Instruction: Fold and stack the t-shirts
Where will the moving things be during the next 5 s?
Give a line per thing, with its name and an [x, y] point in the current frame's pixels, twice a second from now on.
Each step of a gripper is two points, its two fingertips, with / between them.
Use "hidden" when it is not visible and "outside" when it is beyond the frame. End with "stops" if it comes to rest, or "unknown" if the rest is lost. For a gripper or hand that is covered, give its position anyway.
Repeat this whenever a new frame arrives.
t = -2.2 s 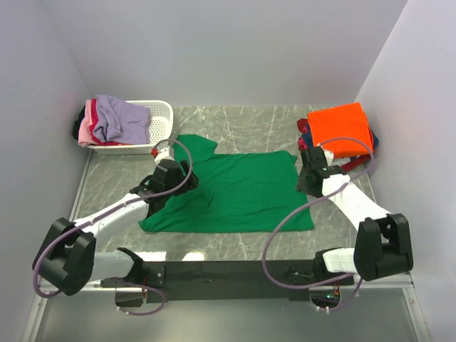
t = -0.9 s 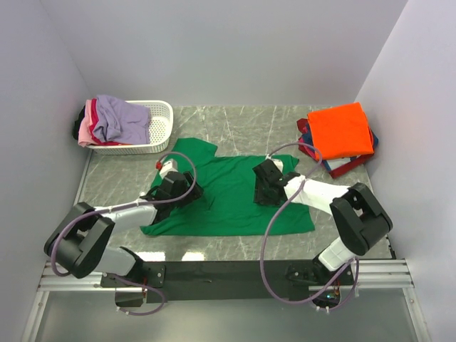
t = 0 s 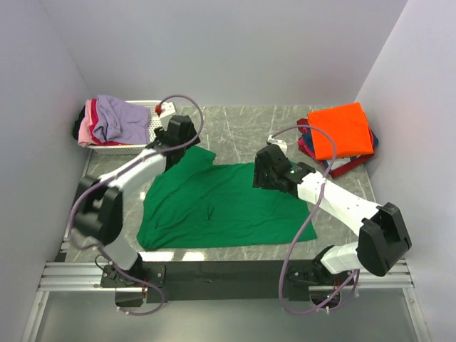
robot's left gripper: [175, 143]/[193, 136] [175, 141]/[192, 136] [176, 145]/[190, 142] [175, 151]/[187, 148] [181, 150]/[181, 150] [179, 144]/[179, 144] [180, 144]/[180, 144] [179, 143]/[179, 143] [179, 142]/[179, 142] [179, 141]/[179, 141] [173, 132]/[173, 132]
robot's right gripper: [255, 182]/[268, 183] [257, 189]/[270, 189] [264, 184]/[276, 185] [268, 184]/[281, 186] [272, 182]/[285, 184] [288, 163]/[300, 167] [296, 157]/[305, 161] [296, 162]/[303, 165] [296, 165]/[301, 167] [298, 164]/[298, 164] [303, 145]/[303, 145]

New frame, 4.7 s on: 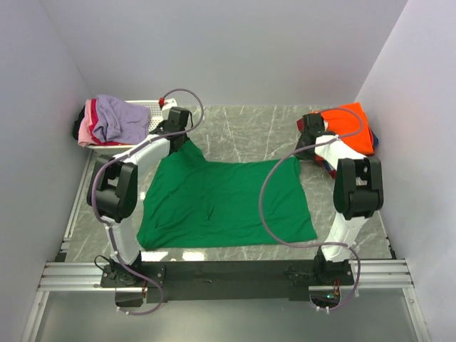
green t-shirt: [224, 199] [227, 192] [228, 200] [227, 209] [227, 210] [227, 211] [227, 211] [227, 210] [230, 201] [232, 197] [232, 195]
robot's left gripper: [177, 137]/[177, 137] [171, 138]/[171, 138] [164, 161]/[164, 161] [161, 177]/[161, 177] [159, 191]/[159, 191] [158, 201]/[169, 195] [167, 198]/[182, 191] [172, 198]/[187, 192] [180, 181]/[195, 176] [182, 175]/[197, 171] [167, 164]/[185, 157]
robot's right gripper: [300, 158]/[300, 158] [303, 148]/[303, 148] [301, 164]/[301, 164] [308, 180]/[308, 180] [310, 186]/[310, 186] [306, 191]/[314, 192] [292, 184]/[303, 186] [269, 188]/[278, 189] [268, 186]/[276, 188] [274, 184]/[283, 186] [232, 157]/[240, 157]

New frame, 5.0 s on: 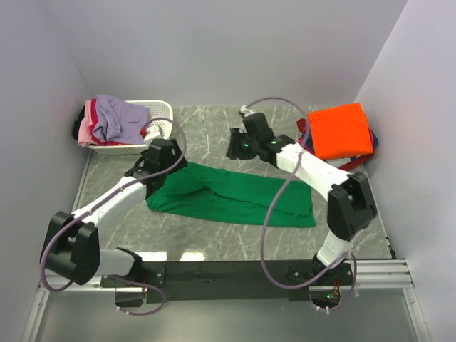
robot's left gripper: [165, 164]/[183, 158] [151, 175]/[168, 165] [152, 175]/[168, 166] [151, 176]/[168, 167] [152, 178]/[168, 168] [154, 178]/[170, 169] [163, 178]/[180, 169] [172, 186]/[188, 178] [167, 195]/[183, 187] [165, 202]/[182, 194] [171, 189]/[188, 181]
robot's right gripper: [227, 155]/[235, 155] [196, 178]/[203, 176] [195, 180]/[200, 179] [195, 185]/[195, 185] [195, 193]/[195, 193] [196, 197]/[198, 196] [201, 201]/[204, 199] [208, 180]/[213, 178] [203, 174]/[208, 172] [200, 187]/[205, 185] [246, 188]/[252, 188]

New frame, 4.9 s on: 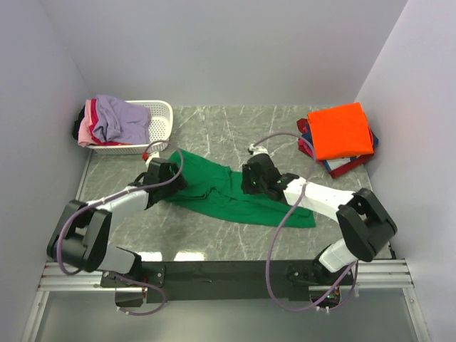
green t-shirt: [234, 192] [239, 187] [243, 188] [239, 190] [239, 186] [239, 186] [238, 182] [237, 179] [237, 175] stops
robot's left gripper: [170, 191]/[187, 183] [178, 173]/[195, 166] [186, 153]/[202, 147] [194, 140]/[210, 134] [206, 131]/[222, 126] [205, 130]/[222, 126] [212, 148]/[228, 143] [217, 141]/[232, 136] [217, 135]/[232, 130] [216, 135]/[234, 132] [206, 200]/[226, 199]
robot's right gripper: [242, 186]/[248, 186] [261, 198]/[267, 199] [257, 207]/[263, 208] [241, 213]/[247, 214] [238, 184]/[244, 184] [238, 174]/[243, 174] [238, 176]/[244, 176] [234, 170]/[240, 170] [236, 162]/[242, 163] [247, 156]/[254, 156] [263, 205]/[270, 205]

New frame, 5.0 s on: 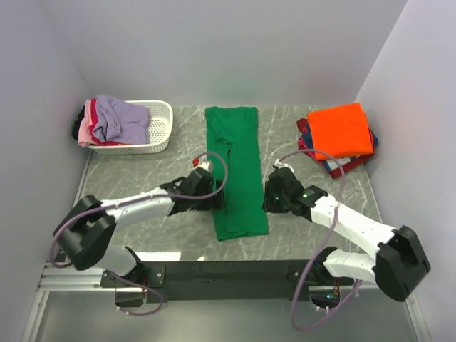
green t-shirt: [237, 173] [237, 173] [237, 173] [237, 173] [237, 173] [236, 175] [235, 179] [234, 172] [234, 163] [234, 158] [234, 154]
robot's left gripper: [205, 205]/[225, 204] [208, 230]/[228, 230] [210, 238]/[227, 238] [211, 236]/[222, 235] [216, 236]/[218, 236] [219, 240]/[219, 240] [215, 243]/[215, 243] [213, 218]/[213, 218] [216, 185]/[216, 185] [213, 166]/[213, 166] [213, 157]/[213, 157]
robot's right gripper: [263, 207]/[271, 207] [262, 224]/[269, 225] [261, 227]/[268, 228] [261, 230]/[268, 231] [261, 230]/[267, 231] [264, 235]/[264, 235] [261, 238]/[261, 238] [251, 215]/[251, 215] [254, 190]/[254, 190] [255, 171]/[255, 171] [255, 159]/[255, 159]

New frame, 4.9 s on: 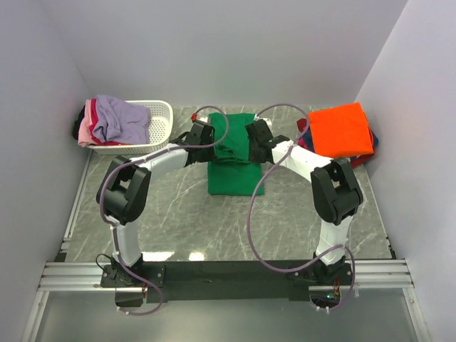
robot's left gripper: [213, 157]/[213, 157] [210, 155]/[212, 154] [200, 147]/[216, 144] [224, 175]/[238, 173] [218, 188]/[233, 186] [202, 199]/[219, 195] [200, 201]/[214, 197] [200, 199]/[206, 197] [206, 198]/[206, 198] stops
robot's right gripper: [255, 159]/[255, 159] [252, 153]/[252, 153] [250, 144]/[259, 145] [243, 160]/[251, 161] [249, 185]/[256, 186] [249, 190]/[256, 191] [246, 192]/[254, 192] [246, 192]/[254, 192] [254, 201]/[263, 202] [253, 204]/[262, 205] [250, 200]/[258, 201]

